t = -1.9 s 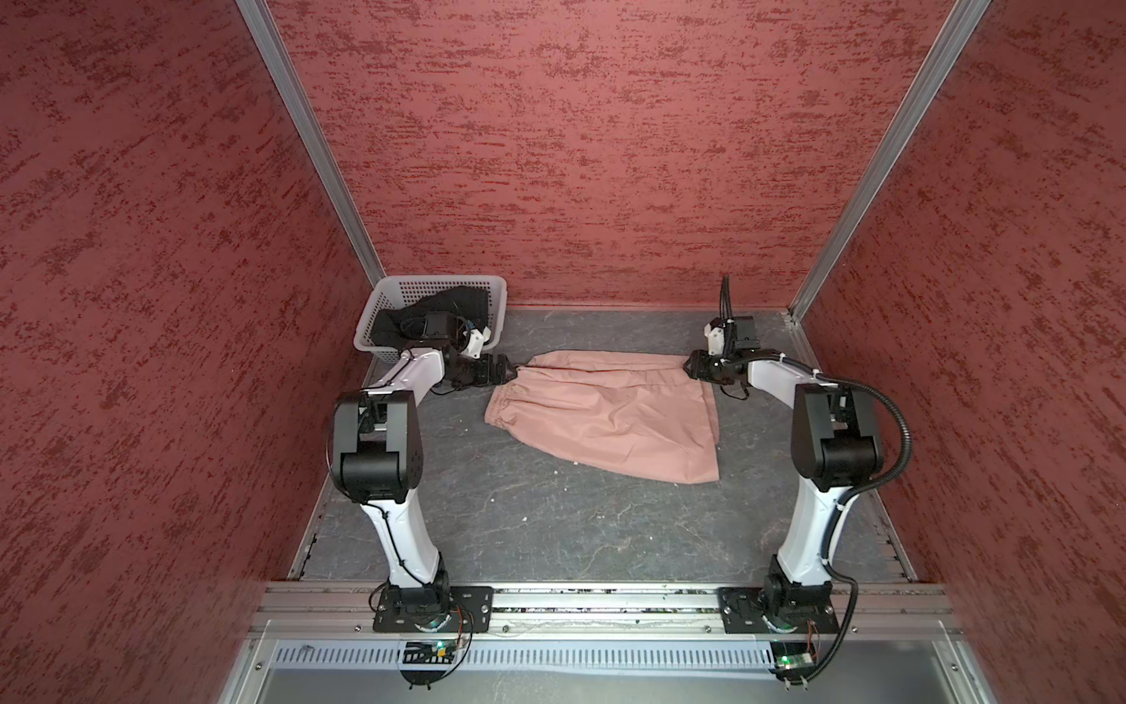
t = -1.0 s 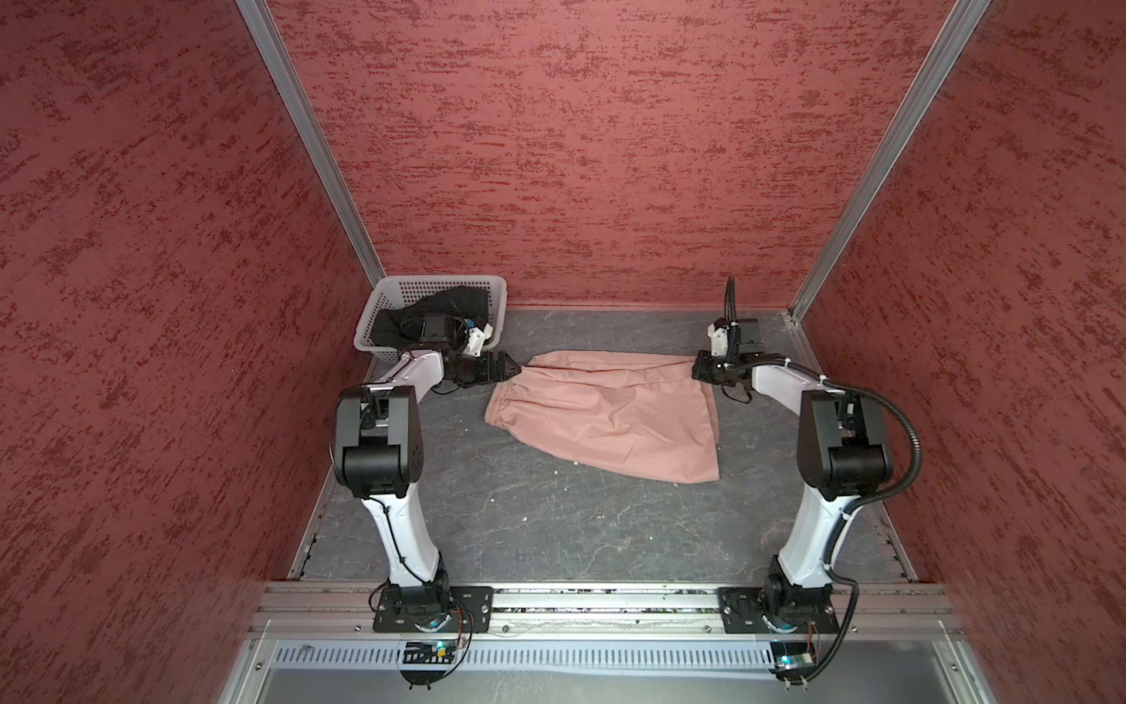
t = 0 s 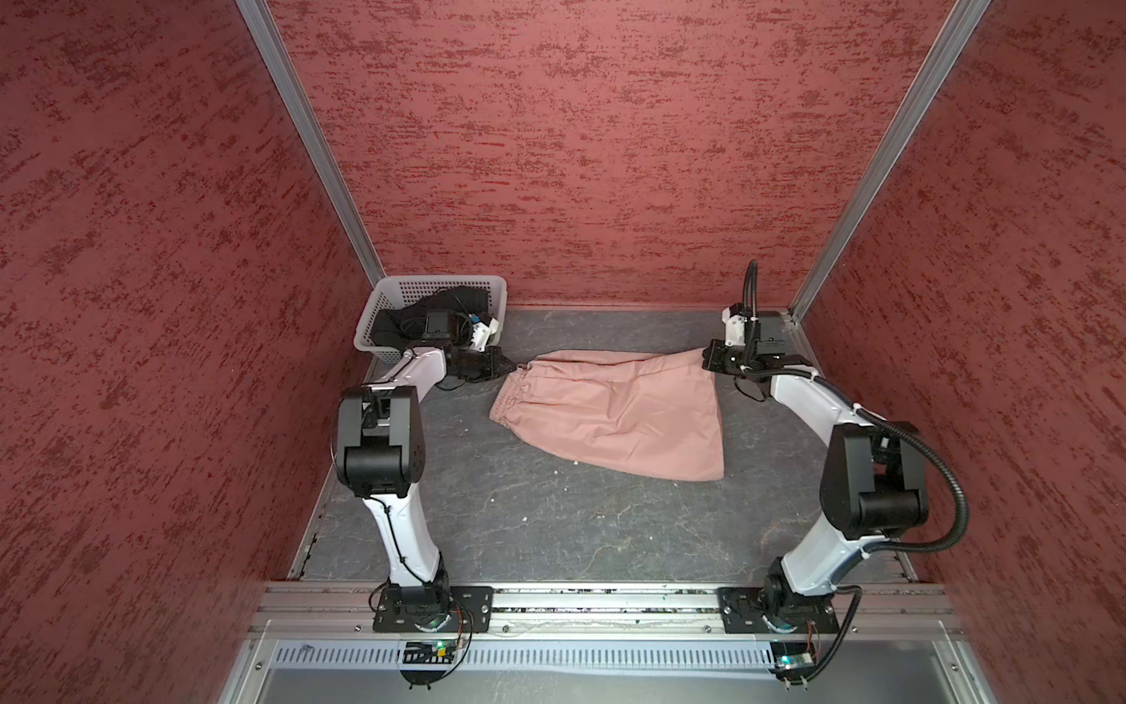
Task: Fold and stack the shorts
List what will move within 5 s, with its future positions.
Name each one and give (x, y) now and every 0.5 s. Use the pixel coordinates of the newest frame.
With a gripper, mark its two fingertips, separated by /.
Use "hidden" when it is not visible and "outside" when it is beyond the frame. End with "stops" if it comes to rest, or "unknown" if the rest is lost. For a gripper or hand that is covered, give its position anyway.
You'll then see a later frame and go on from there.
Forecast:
pink shorts: (623, 410) (628, 394) (629, 379) (631, 379) (635, 399) (632, 408) (619, 407) (605, 404) (584, 407) stops
robot's left gripper: (515, 367)/(515, 367) (506, 349)/(506, 349) (501, 324)/(501, 324) (504, 349)/(505, 349) (495, 385)/(496, 385) (485, 405)/(486, 405) (474, 400)/(475, 400) (470, 397)/(471, 397) (439, 405)/(475, 387) (483, 368)/(519, 360) (498, 406)/(532, 397)
robot's right gripper: (704, 353)/(705, 353) (728, 340)/(729, 340) (728, 326)/(728, 326) (750, 329)/(751, 329) (776, 360)/(777, 360) (762, 342)/(762, 342) (715, 323)/(715, 323) (679, 321)/(679, 321) (673, 332)/(693, 333) (667, 388)/(694, 389) (675, 406)/(688, 407)

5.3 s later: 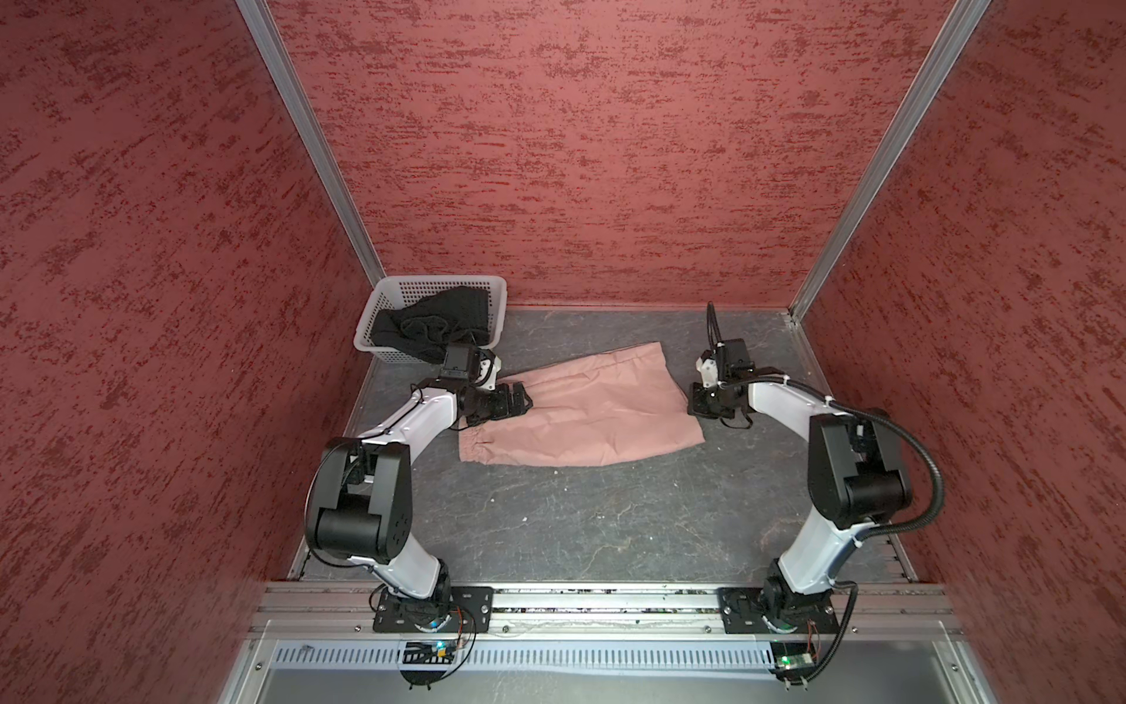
pink shorts: (588, 412) (598, 414) (600, 419) (600, 419) (597, 419) (594, 419) (597, 420) (628, 429) (666, 436) stops
robot's left gripper: (497, 412)/(531, 404) (493, 414)/(528, 407) (495, 416)/(530, 408) (494, 390)/(529, 386) (499, 394)/(531, 386) (490, 376)/(523, 365) (470, 375)/(506, 362) (470, 413)/(505, 396) (452, 412)/(485, 391) (427, 413)/(460, 389) (428, 420)/(461, 396)
robot's right gripper: (689, 408)/(690, 408) (706, 404)/(707, 404) (696, 423)/(722, 428) (682, 413)/(710, 419) (627, 386)/(648, 393) (635, 386)/(660, 392) (595, 415)/(621, 416) (632, 431)/(661, 436) (608, 419)/(641, 407) (546, 486)/(566, 445) (552, 482)/(565, 442)

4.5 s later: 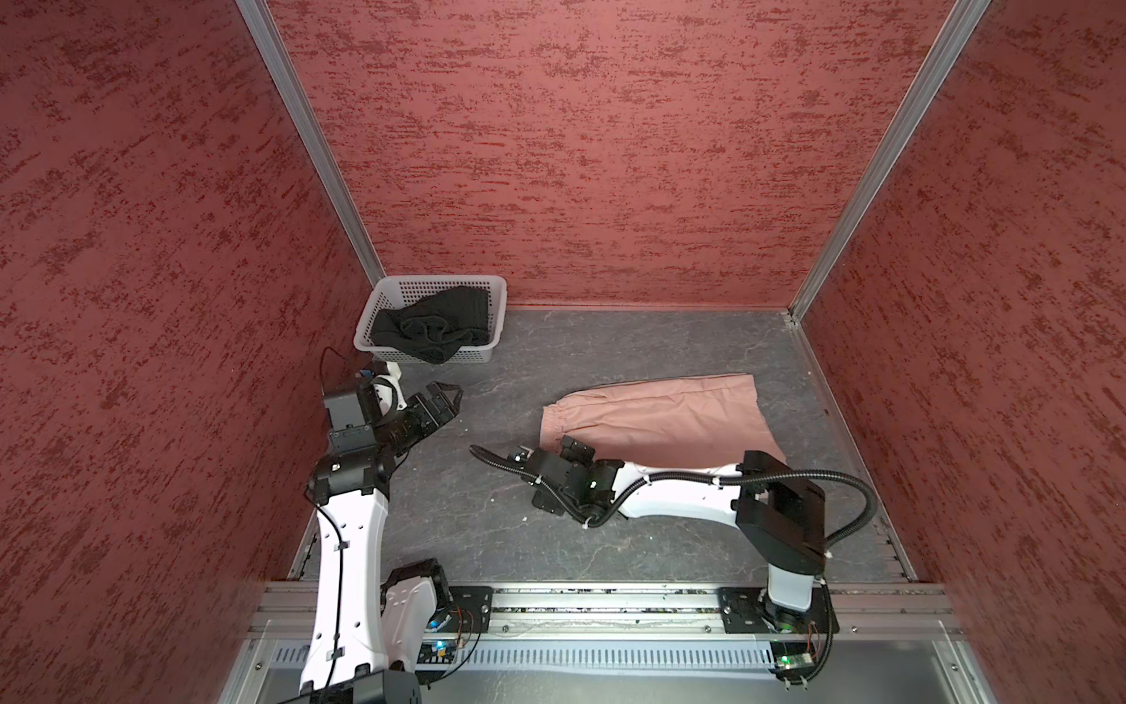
pink shorts: (669, 436) (669, 436) (668, 436) (667, 435) (667, 435) (669, 436) (667, 436) (665, 436) (661, 437) (652, 443) (627, 452)
robot's left gripper: (427, 414)/(460, 390) (428, 420)/(461, 396) (433, 430)/(465, 405) (488, 452)/(514, 428) (525, 452)/(545, 428) (536, 445)/(556, 422) (540, 434)/(558, 410) (542, 440)/(562, 415) (550, 433)/(562, 421) (547, 429)/(549, 428) (523, 420)/(525, 419)
robot's right gripper: (546, 486)/(566, 445) (552, 481)/(565, 441) (555, 455)/(556, 452) (557, 455)/(559, 453) (556, 454)/(558, 452) (555, 449)/(557, 447) (551, 446)/(553, 444) (549, 447)/(551, 444) (545, 458)/(549, 452) (562, 429)/(580, 411) (582, 465)/(583, 464)

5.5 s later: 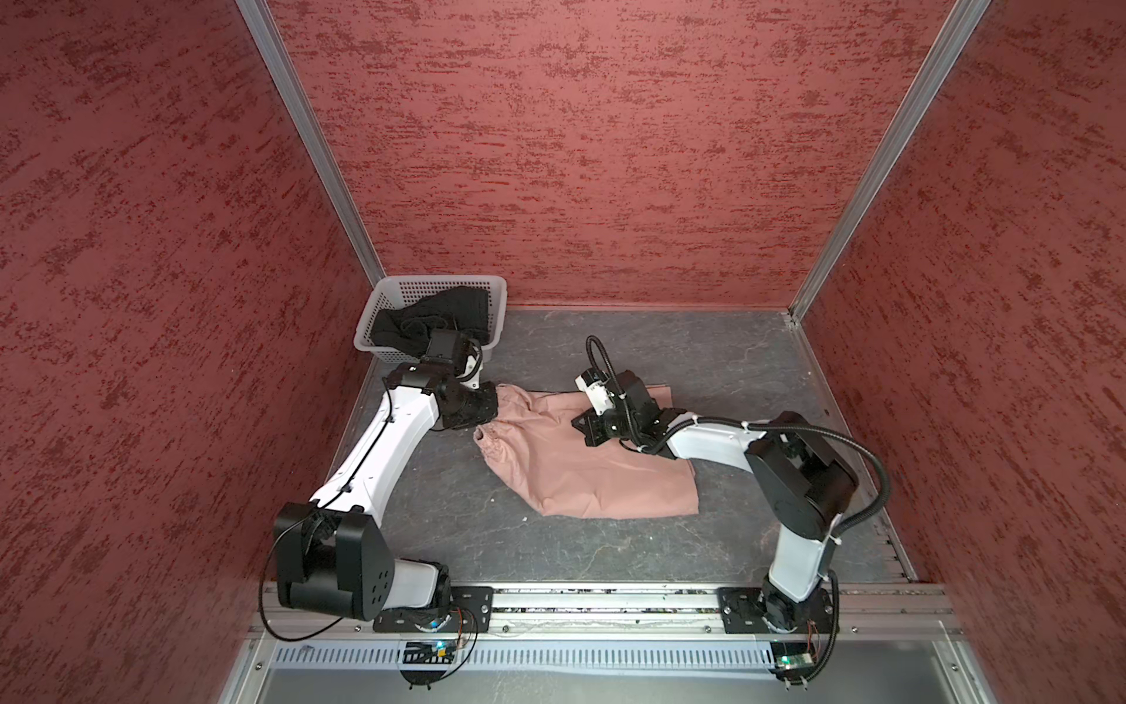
pink shorts: (589, 454) (572, 450) (568, 449) (566, 447) (563, 446) (560, 445) (556, 444) (552, 444) (555, 446) (560, 448) (564, 451)
robot's left gripper: (491, 415)/(494, 414) (484, 398)/(488, 398) (480, 398)/(484, 398) (482, 397)/(486, 397) (475, 392)/(478, 392) (472, 391)/(475, 391) (463, 389)/(466, 389) (469, 383)/(473, 383) (499, 383)/(503, 383) (539, 392)/(542, 392) (567, 407)/(589, 407)
robot's right gripper: (571, 424)/(572, 424) (535, 413)/(535, 413) (545, 405)/(545, 405) (523, 396)/(523, 396) (538, 406)/(540, 405) (523, 498)/(524, 498) (541, 458)/(552, 452) (620, 449)/(634, 448) (620, 452)/(624, 452) (615, 449)/(618, 449) (605, 445)/(619, 445)

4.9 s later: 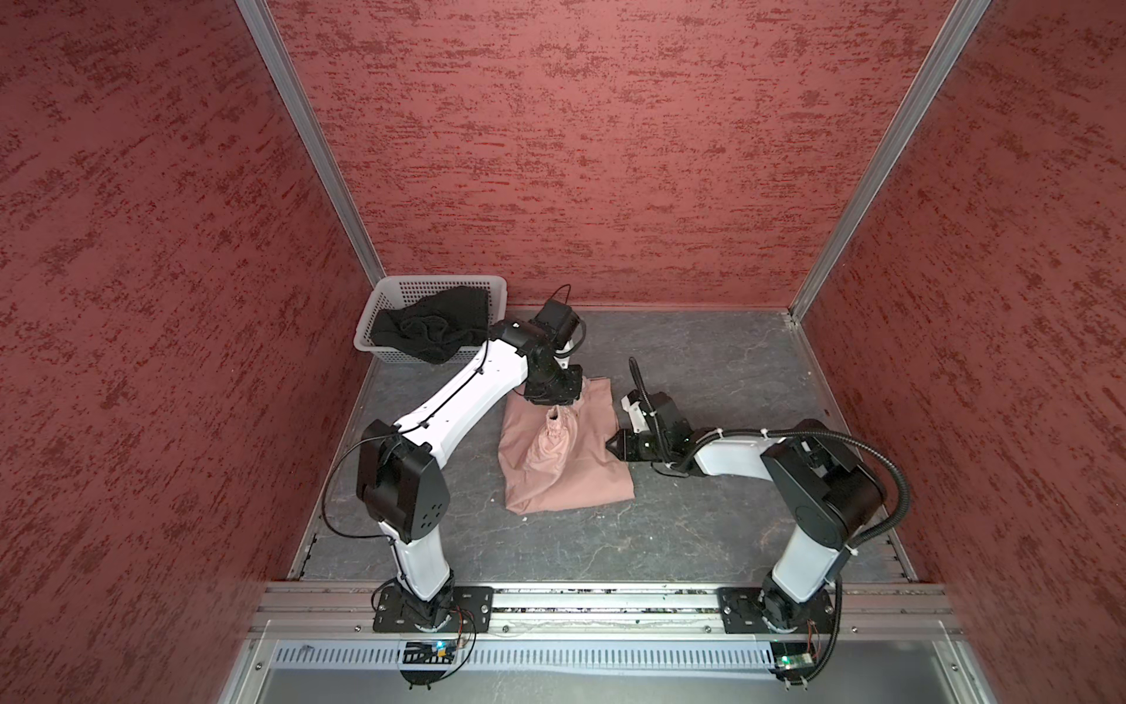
pink shorts: (565, 451) (564, 450) (566, 447) (574, 447) (578, 446) (579, 445) (579, 444) (582, 442) (582, 443) (621, 427) (668, 405)
robot's left gripper: (568, 402)/(572, 402) (565, 386)/(609, 387) (517, 433)/(557, 429) (542, 482)/(579, 478) (541, 425)/(579, 426) (551, 481)/(589, 482) (551, 488)/(589, 489) (558, 484)/(596, 486) (557, 459)/(596, 462) (495, 435)/(537, 429) (487, 439)/(529, 433)
robot's right gripper: (607, 446)/(617, 446) (639, 428)/(661, 430) (581, 447)/(586, 445) (608, 473)/(613, 473) (591, 415)/(612, 412) (598, 415)/(617, 410) (602, 409)/(603, 408) (606, 404)/(621, 400) (594, 384)/(606, 382) (579, 440)/(581, 440) (652, 411)/(654, 411)

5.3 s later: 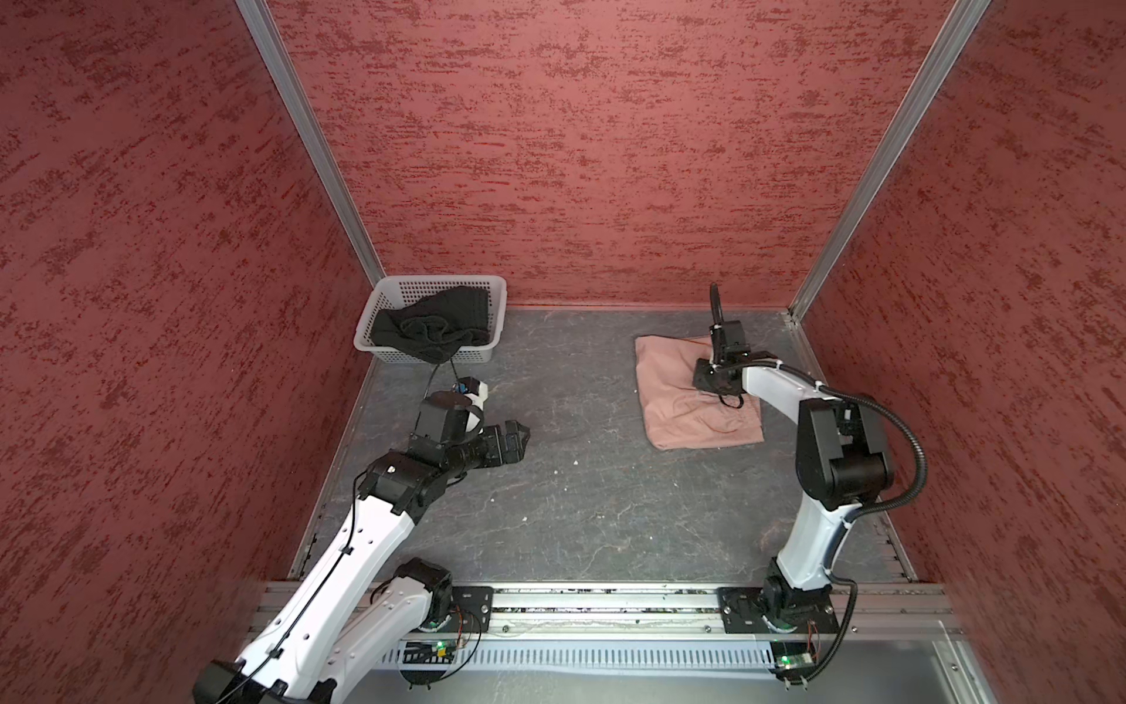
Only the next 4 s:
pink shorts: (697, 392) (703, 391) (709, 389) (719, 377) (729, 366) (739, 359) stops
robot's left gripper: (486, 438)/(528, 433) (484, 438)/(526, 433) (487, 436)/(528, 430) (483, 437)/(524, 429) (482, 436)/(522, 428) (459, 394)/(502, 382) (422, 332)/(467, 320) (382, 321)/(422, 306) (411, 329)/(446, 316)
robot's right gripper: (701, 380)/(709, 382) (685, 392)/(694, 394) (713, 399)/(718, 401) (739, 368)/(745, 372) (707, 358)/(711, 361) (725, 340)/(731, 344) (714, 325)/(726, 334) (651, 354)/(664, 355) (650, 364)/(662, 365)

